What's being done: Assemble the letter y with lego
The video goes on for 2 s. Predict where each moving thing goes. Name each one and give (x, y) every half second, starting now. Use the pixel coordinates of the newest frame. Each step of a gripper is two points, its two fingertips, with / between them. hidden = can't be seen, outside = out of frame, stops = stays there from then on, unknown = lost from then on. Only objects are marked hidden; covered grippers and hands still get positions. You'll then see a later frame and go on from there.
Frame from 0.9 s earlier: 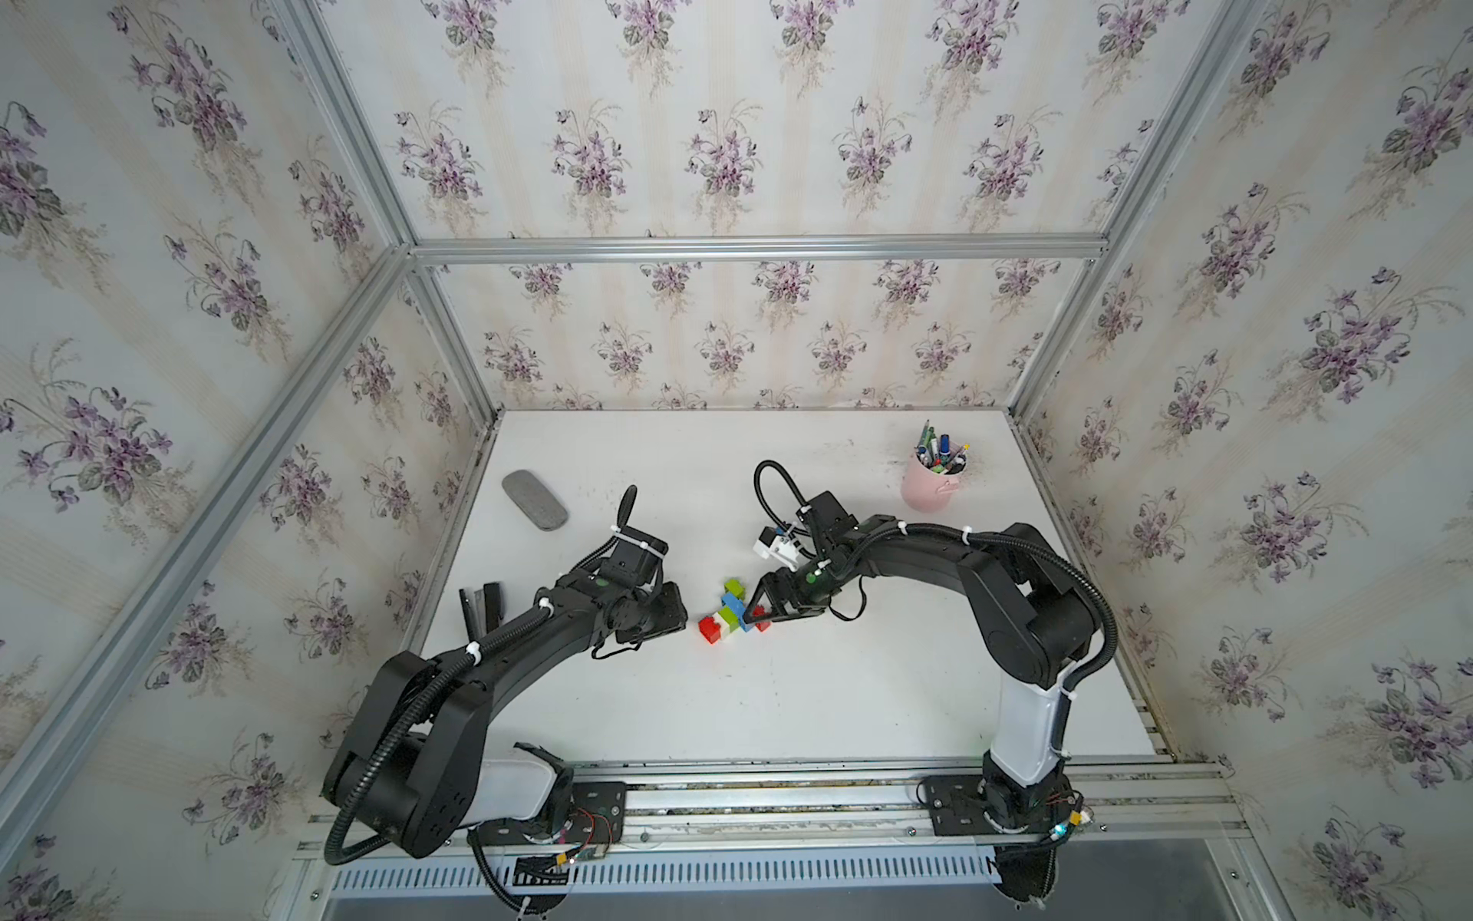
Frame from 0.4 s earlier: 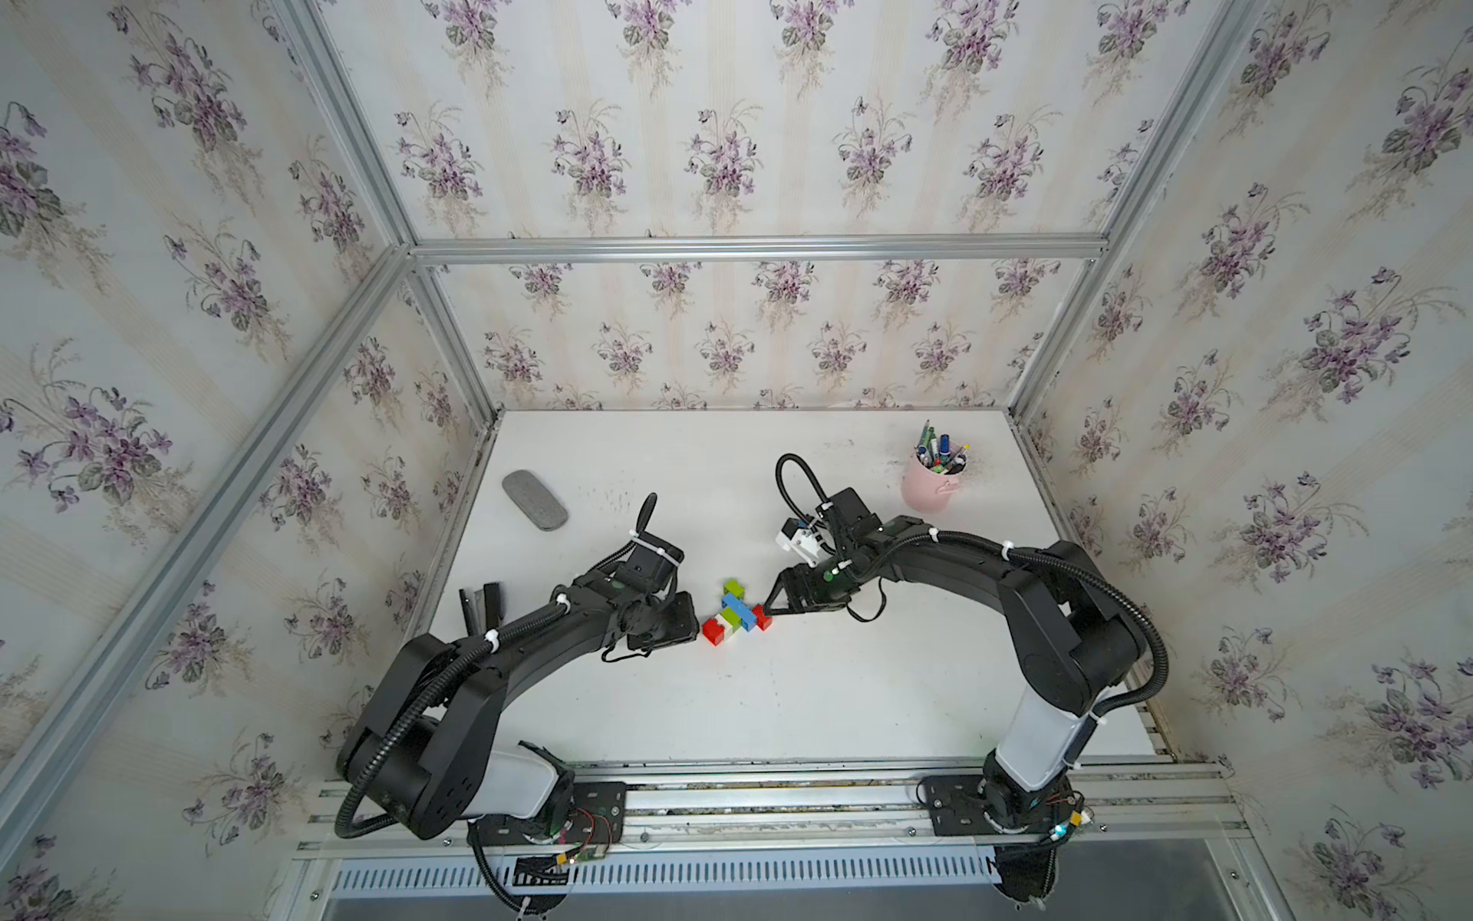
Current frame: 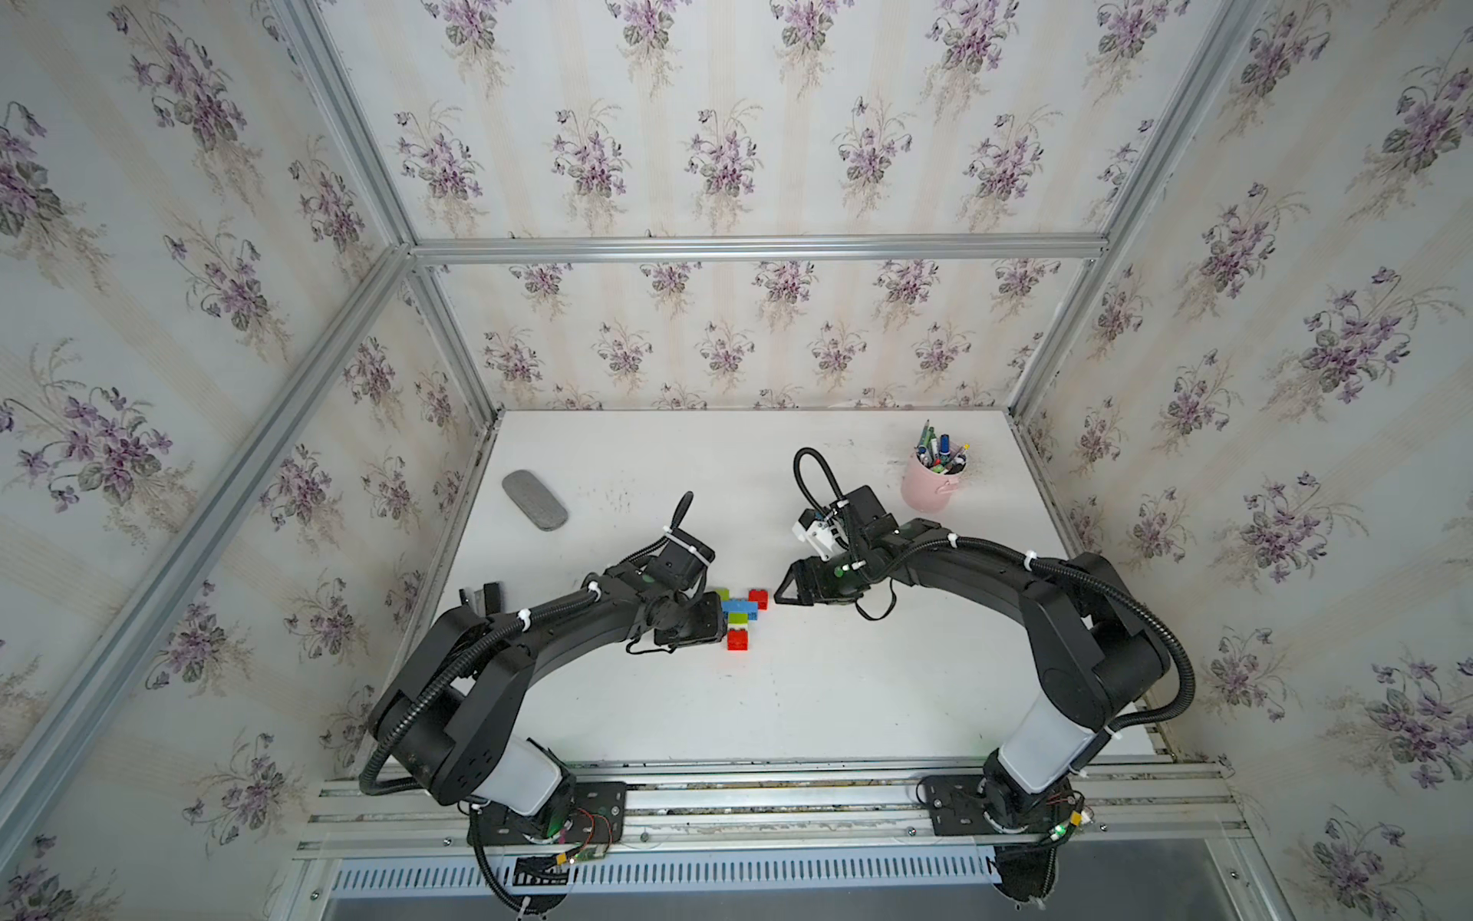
robot's left gripper: (704, 633)/(725, 630) (653, 596)/(685, 589) (563, 541)/(623, 530) (535, 540)/(591, 530) (559, 548)/(615, 544)
robot's right gripper: (776, 600)/(804, 599) (801, 550)/(847, 548) (899, 508)/(958, 519) (945, 492)/(1005, 511) (945, 541)/(1004, 554)

